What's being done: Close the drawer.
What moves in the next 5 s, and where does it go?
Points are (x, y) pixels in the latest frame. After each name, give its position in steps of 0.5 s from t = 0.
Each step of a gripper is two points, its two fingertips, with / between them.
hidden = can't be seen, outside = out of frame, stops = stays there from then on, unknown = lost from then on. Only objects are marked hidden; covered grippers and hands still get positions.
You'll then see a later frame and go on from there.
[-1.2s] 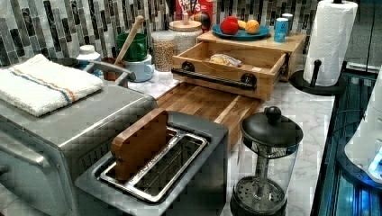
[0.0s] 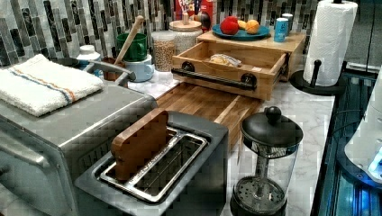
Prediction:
wooden drawer with black handle: (229, 69) (229, 69) (229, 69) (229, 69) (229, 69) (229, 69) (229, 69) (234, 65) (239, 61) (244, 57) (245, 56)
black robot gripper: outside outside outside (181, 82)/(179, 81) (193, 93)/(192, 91) (201, 99)/(199, 97) (211, 100)/(209, 98) (219, 89)/(218, 87) (225, 77)/(224, 76) (227, 65)/(226, 63) (227, 62)/(226, 60)

